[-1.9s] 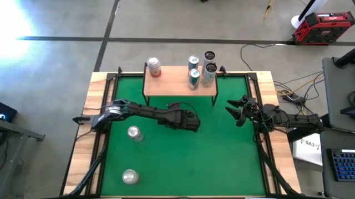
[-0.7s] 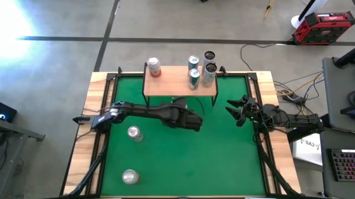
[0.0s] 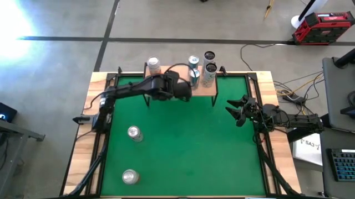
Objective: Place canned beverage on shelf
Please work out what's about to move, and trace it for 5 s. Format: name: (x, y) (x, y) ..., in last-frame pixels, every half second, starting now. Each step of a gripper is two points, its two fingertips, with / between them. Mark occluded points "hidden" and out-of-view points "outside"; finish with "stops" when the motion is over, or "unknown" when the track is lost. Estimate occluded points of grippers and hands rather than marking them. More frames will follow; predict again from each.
silver can with red lettering: (174, 93) (174, 77) (174, 71) (175, 66) stops
robot's left gripper: (168, 85)/(179, 89) (170, 72)/(180, 74) (169, 65)/(179, 68) (169, 61)/(179, 63) (170, 61)/(180, 64) (169, 61)/(181, 64) (169, 59)/(181, 62) (160, 69)/(174, 72) (159, 100)/(173, 102) (139, 129)/(153, 126) (132, 141)/(142, 131)

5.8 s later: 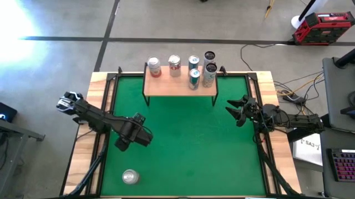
robot's left gripper: (130, 139)/(138, 128) (131, 138)/(139, 127) (132, 140)/(140, 129) (132, 139)/(140, 131) (144, 129)/(155, 127) (166, 123)/(176, 127) (175, 124)/(185, 127) (178, 124)/(189, 126) (181, 120)/(192, 123) (180, 120)/(192, 123) (178, 119)/(193, 121)

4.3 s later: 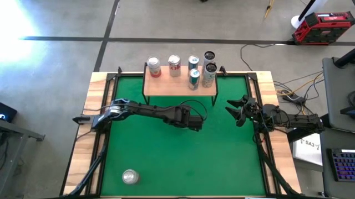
silver soda can: (184, 121) (184, 121) (184, 121) (184, 121) (184, 121) (185, 115) (182, 100) (176, 87) (175, 83) (176, 80) (176, 80)
robot's left gripper: (181, 120)/(191, 123) (179, 119)/(193, 122) (177, 119)/(192, 119) (177, 120)/(191, 120) (180, 120)/(190, 120) (179, 117)/(190, 119) (175, 99)/(187, 102) (171, 85)/(182, 85) (171, 81)/(182, 81) stops

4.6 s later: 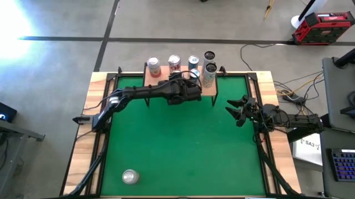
white and pink can: (131, 177) (131, 177) (131, 177) (131, 177) (131, 177) (131, 177) (131, 177) hidden hidden (147, 159) hidden
robot's left gripper: (173, 79)/(184, 78) (172, 80)/(183, 79) (169, 79)/(184, 78) (170, 95)/(185, 96) (166, 129)/(182, 131) (144, 156)/(159, 153) (121, 178)/(135, 168) (123, 185)/(136, 175) (126, 183)/(135, 175) (139, 162)/(150, 161) (163, 136)/(172, 141)

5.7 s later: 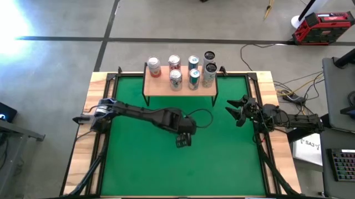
robot's left gripper: (183, 125)/(186, 135) (188, 120)/(189, 131) (187, 120)/(188, 131) (188, 120)/(189, 130) (186, 118)/(192, 130) (183, 117)/(197, 122) (184, 120)/(198, 122) (177, 122)/(192, 123) (181, 122)/(196, 124) (181, 123)/(196, 124) (183, 124)/(193, 124)

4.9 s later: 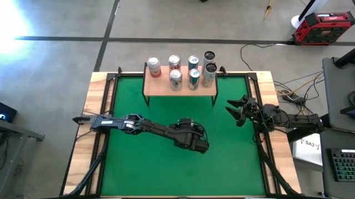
white and pink can: hidden hidden hidden hidden (150, 117) (144, 116) (141, 114) (140, 114) (141, 113) (143, 116) (146, 121)
robot's left gripper: (183, 124)/(193, 124) (180, 123)/(190, 124) (174, 112)/(185, 114) (151, 91)/(164, 91) (149, 92)/(158, 92) (144, 104)/(151, 103) (136, 113)/(148, 112) (134, 117)/(149, 115) (133, 119)/(147, 119) (135, 117)/(147, 119) (138, 122)/(148, 123)

